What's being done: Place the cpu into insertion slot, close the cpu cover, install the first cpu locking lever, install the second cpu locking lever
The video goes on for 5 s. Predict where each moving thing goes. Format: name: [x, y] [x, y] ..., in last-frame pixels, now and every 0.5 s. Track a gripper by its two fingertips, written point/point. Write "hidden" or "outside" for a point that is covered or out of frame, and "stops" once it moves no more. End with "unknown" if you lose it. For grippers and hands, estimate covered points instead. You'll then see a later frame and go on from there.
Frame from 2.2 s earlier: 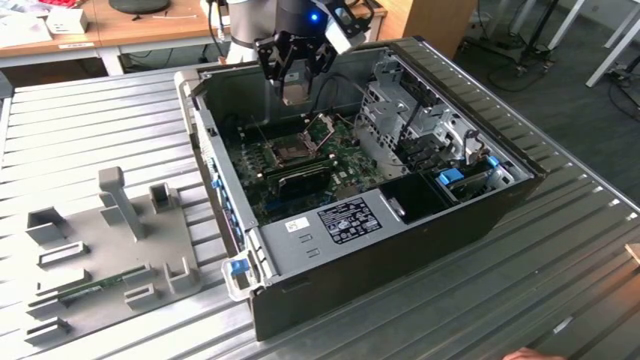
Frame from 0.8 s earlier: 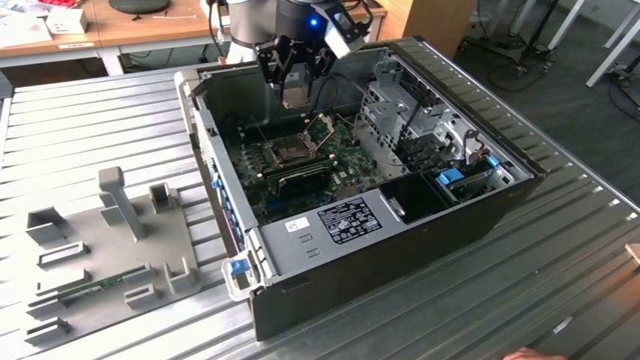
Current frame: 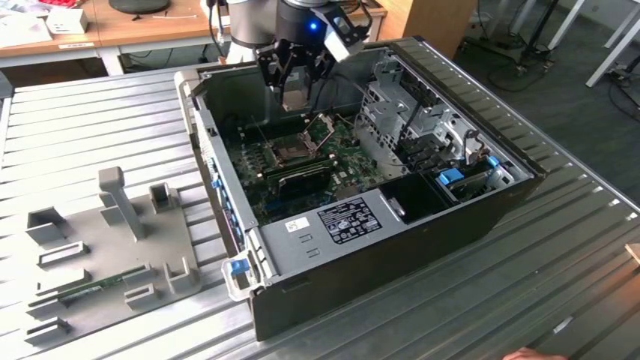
square silver CPU: [295, 100] [295, 102] [294, 103] [294, 105] [294, 108] [294, 111] stops
gripper: [304, 98]/[281, 102] [304, 100]/[281, 104] [303, 102]/[281, 106] [303, 103]/[281, 107] [303, 106]/[281, 110] [303, 108]/[281, 112] [303, 108]/[281, 112] [303, 108]/[281, 112] [303, 109]/[281, 113] stops

